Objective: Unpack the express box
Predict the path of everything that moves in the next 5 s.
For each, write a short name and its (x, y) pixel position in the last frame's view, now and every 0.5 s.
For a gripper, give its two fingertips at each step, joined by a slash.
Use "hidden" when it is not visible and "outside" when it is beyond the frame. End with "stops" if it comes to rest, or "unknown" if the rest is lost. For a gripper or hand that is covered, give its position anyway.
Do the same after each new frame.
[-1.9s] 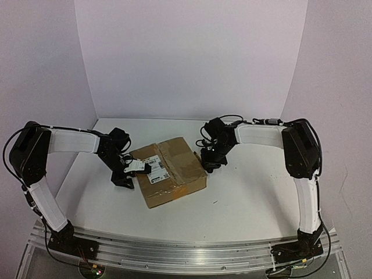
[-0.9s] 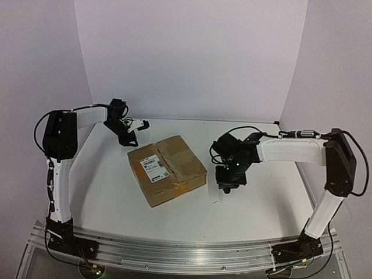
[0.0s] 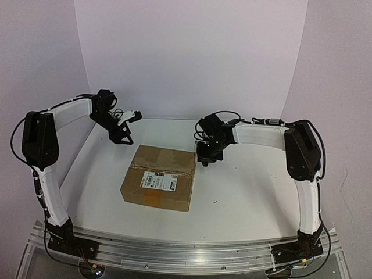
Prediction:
orange and black utility knife: (201, 154) (209, 162) (207, 171) (204, 171) (207, 172) (209, 178) (207, 176) stops
robot's left gripper: (131, 135)/(133, 144) (167, 169)/(165, 180) (166, 174)/(164, 184) (163, 179)/(163, 179) stops
robot's right gripper: (200, 160)/(203, 160) (208, 169)/(211, 169) (204, 177)/(207, 178) (203, 178)/(205, 179) (205, 176)/(207, 178) (208, 184)/(210, 186) (204, 182)/(206, 184) stops

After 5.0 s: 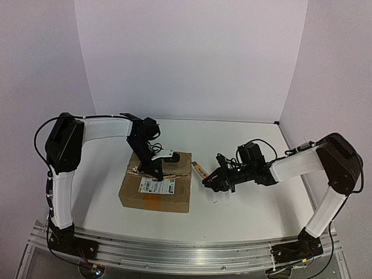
brown cardboard box: (158, 182) (157, 182) (157, 182) (156, 182) (156, 183) (155, 183) (152, 183) (153, 179) (156, 170) (154, 173) (154, 173)
orange and black utility knife: (205, 177) (204, 178) (204, 180) (204, 183) (203, 189) (202, 191) (200, 190) (199, 190) (198, 191) (200, 180) (198, 173)
robot's left gripper: (162, 179)/(162, 179) (161, 179)/(161, 179) (161, 179)/(161, 179) (160, 179)/(160, 179) (159, 179)/(159, 179) (158, 179)/(158, 179) (156, 181)/(156, 181) (158, 177)/(158, 177) (161, 166)/(161, 166) stops
robot's right gripper: (203, 182)/(205, 185) (202, 184)/(204, 186) (202, 187)/(204, 189) (201, 189)/(202, 191) (200, 193)/(202, 194) (198, 199)/(200, 201) (196, 197)/(198, 199) (197, 194)/(199, 196) (200, 197)/(201, 199) (199, 185)/(201, 187) (196, 178)/(197, 180)

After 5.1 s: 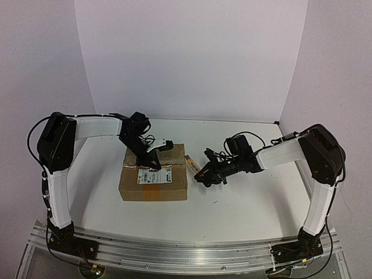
orange and black utility knife: (198, 171) (199, 171) (200, 172) (197, 173) (199, 176) (201, 184) (202, 189) (200, 198) (199, 206) (219, 179) (224, 171)
robot's right gripper: (196, 178)/(197, 180) (197, 177)/(199, 179) (198, 177)/(199, 179) (194, 179)/(195, 181) (197, 184)/(198, 186) (200, 190)/(201, 192) (201, 198)/(202, 200) (198, 206)/(200, 208) (198, 213)/(200, 215) (220, 178)/(221, 180) (224, 176)/(228, 182)

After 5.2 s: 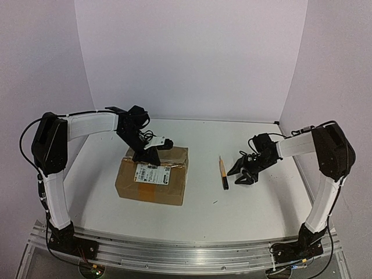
brown cardboard box: (153, 174) (153, 178) (152, 180) (152, 178) (153, 173) (166, 166) (173, 165) (170, 167) (168, 170) (166, 171) (165, 169)
robot's left gripper: (160, 165)/(160, 165) (156, 169)/(155, 169) (153, 172)/(153, 172) (154, 171)/(154, 171) (155, 157)/(154, 157) (136, 159)/(136, 159) (117, 165)/(113, 177) (83, 120)/(87, 135) (172, 120)/(177, 133) (170, 152)/(173, 167) (147, 163)/(146, 177)
robot's right gripper: (228, 175)/(236, 182) (207, 153)/(223, 147) (183, 179)/(188, 156) (175, 176)/(180, 157) (185, 150)/(185, 149) (212, 144)/(213, 144) (217, 150)/(218, 150) (212, 153)/(213, 153) (206, 151)/(207, 151) stops

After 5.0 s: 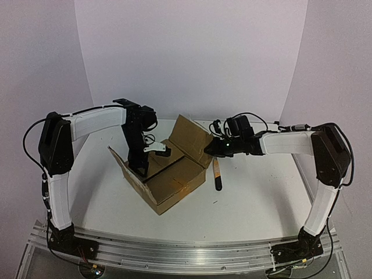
brown cardboard box: (165, 169) (161, 168) (163, 167) (161, 166) (159, 155) (160, 148) (168, 155) (173, 157) stops
black oblong case: hidden hidden hidden hidden hidden (150, 141) (159, 151) (162, 158) (159, 162) (156, 164) (155, 163)
robot's left gripper: (146, 163)/(145, 178) (124, 156)/(128, 178) (138, 151)/(146, 173) (140, 152)/(146, 174) (137, 148)/(138, 150) (132, 132)/(132, 132) (140, 135)/(141, 135) (136, 140)/(136, 140) (134, 143)/(135, 143) (132, 144)/(133, 144) (131, 145)/(131, 145)
robot's right gripper: (206, 150)/(207, 150) (202, 146)/(203, 147) (201, 146)/(201, 146) (200, 146)/(201, 146) (199, 143)/(200, 143) (211, 130)/(220, 134) (183, 116)/(195, 111) (165, 144)/(187, 139) (164, 165)/(183, 154) (176, 170)/(188, 152) (179, 160)/(190, 142)

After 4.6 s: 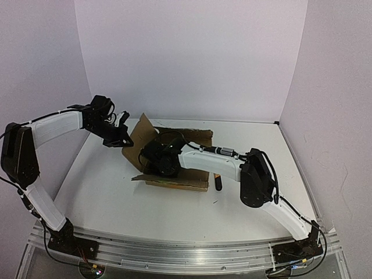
brown cardboard box: (174, 157) (173, 153) (177, 151) (169, 148) (166, 153) (165, 157) (167, 158) stops
orange and black utility knife: (217, 173) (217, 173) (217, 173) (217, 173) (217, 173) (215, 173) (210, 173) stops
black oblong case: (155, 165) (156, 162) (162, 157) (152, 156) (148, 157) (147, 159) (148, 160) stops
robot's left gripper: (132, 145)/(132, 145) (131, 145)/(131, 145) (131, 142)/(131, 142) (125, 144)/(126, 145) (119, 147)/(119, 147) (116, 151)/(116, 151) (114, 161)/(115, 161) (105, 165)/(115, 164) (104, 132)/(111, 142) (135, 122)/(141, 140) (141, 126)/(145, 142)
robot's right gripper: (176, 168)/(188, 150) (180, 158)/(191, 140) (185, 155)/(197, 143) (187, 146)/(198, 140) (220, 153)/(230, 150) (215, 159)/(228, 159) (202, 158)/(217, 160) (194, 147)/(208, 146) (164, 135)/(178, 130) (156, 175)/(167, 167) (159, 180)/(171, 170)

